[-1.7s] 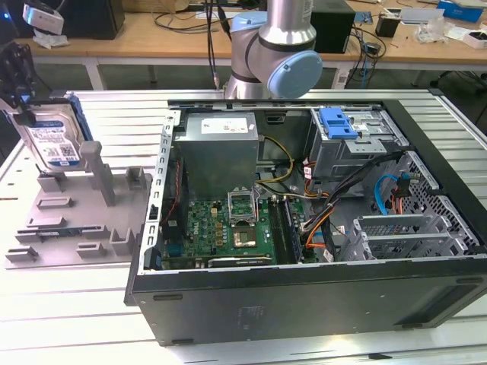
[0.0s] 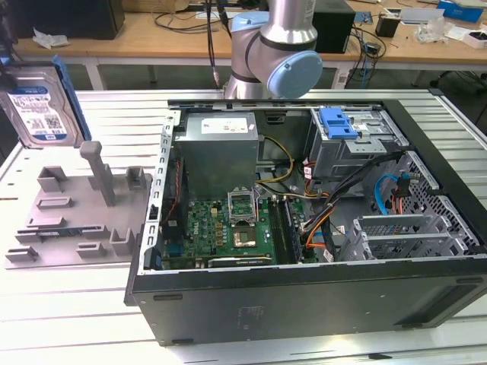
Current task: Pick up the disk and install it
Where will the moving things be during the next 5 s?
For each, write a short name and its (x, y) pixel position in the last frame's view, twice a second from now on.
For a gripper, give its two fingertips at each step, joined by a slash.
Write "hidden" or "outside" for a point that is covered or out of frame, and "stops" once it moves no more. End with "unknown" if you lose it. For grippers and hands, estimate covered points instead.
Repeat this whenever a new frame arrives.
hard disk in blue caddy: (40, 105) (36, 95) (32, 86) (27, 76) (23, 67) (32, 65) (44, 66) (57, 66) (73, 68) (89, 70) (107, 72)
gripper: (15, 82)/(7, 91) (7, 69)/outside outside outside outside outside (16, 35)/(7, 43) (31, 35)/(23, 43) (47, 36)/(39, 44) (66, 38)/(60, 46) (85, 39)/(79, 47)

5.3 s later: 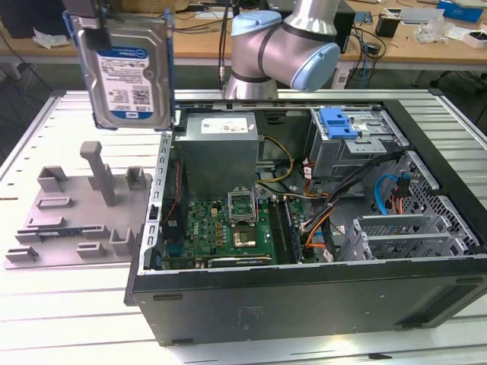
hard disk in blue caddy: (126, 74) (146, 76) (164, 79) (181, 81) (201, 84) (221, 86) (241, 89) (261, 91) (283, 94) (305, 98) (331, 104)
gripper: (105, 41)/(100, 50) (128, 44)/(124, 53) (145, 46)/(143, 55) (161, 48)/(159, 57) (181, 50)/(180, 60) (206, 53)/(206, 63) (226, 55)/(228, 65) (244, 56)/(247, 67) (265, 59)/(269, 69) (288, 63)/(293, 74) (309, 67)/(316, 78)

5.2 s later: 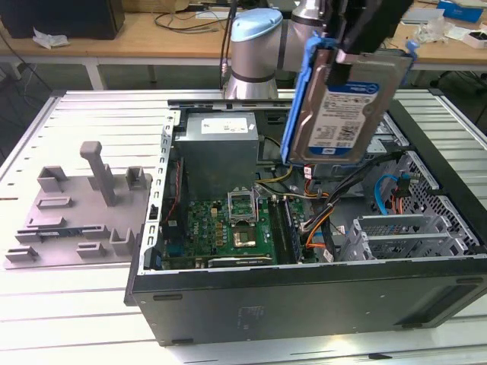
hard disk in blue caddy: (342, 106) (350, 109) (358, 111) (367, 113) (368, 115) (372, 119) (377, 124) (381, 129) (388, 138) (396, 145) (401, 147)
gripper: (324, 70)/(332, 81) (350, 76)/(360, 88) (353, 76)/(363, 89) (353, 76)/(362, 88) (353, 76)/(363, 89) (358, 81)/(368, 94) (362, 85)/(372, 99) (365, 91)/(377, 106) (371, 100)/(383, 116) (380, 107)/(392, 123) (384, 108)/(397, 124)

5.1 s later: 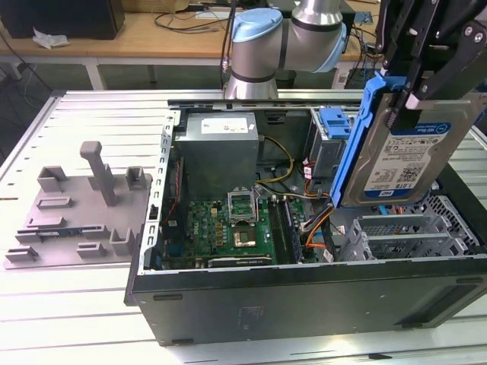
hard disk in blue caddy: (402, 147) (404, 147) (408, 147) (413, 146) (418, 146) (428, 146) (442, 147) stops
gripper: (385, 108)/(398, 124) (389, 108)/(402, 124) (390, 108)/(402, 125) (397, 107)/(409, 124) (404, 106)/(416, 123) (417, 106)/(430, 123) (432, 107)/(445, 124) stops

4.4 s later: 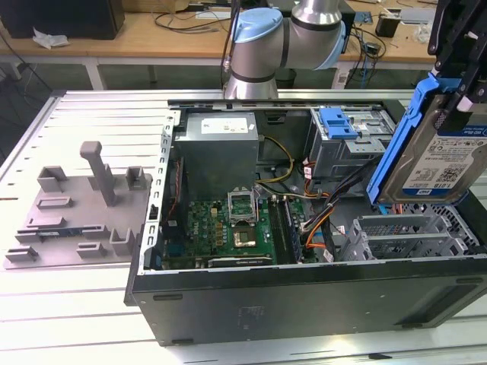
hard disk in blue caddy: (442, 147) (442, 147) (441, 147) (441, 148) (442, 149) (443, 152) (441, 154) (441, 155) stops
gripper: (432, 108)/(445, 124) (431, 108)/(445, 125) (430, 108)/(445, 125) (430, 109)/(445, 126) (431, 111)/(446, 128) (432, 113)/(447, 131) (430, 115)/(445, 133) (429, 116)/(444, 134) (428, 118)/(443, 136) stops

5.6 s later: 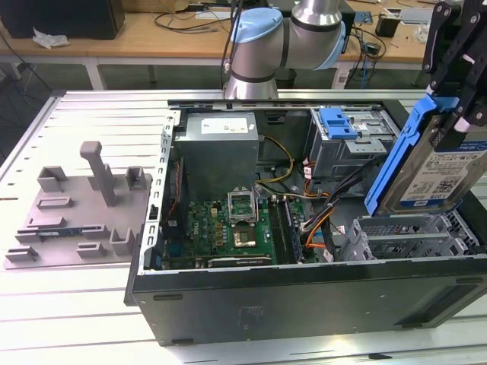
hard disk in blue caddy: (440, 161) (439, 165) (438, 169) (436, 172) (435, 173) (435, 175) (435, 176) (434, 178) (432, 180) (431, 182) (430, 184)
gripper: (428, 125)/(442, 142) (427, 130)/(442, 148) (425, 133)/(440, 152) (423, 137)/(437, 156) (422, 139)/(436, 157) (422, 140)/(436, 159) (422, 142)/(436, 160) (422, 144)/(436, 162) (422, 146)/(436, 165) (420, 149)/(434, 168) (419, 151)/(433, 169)

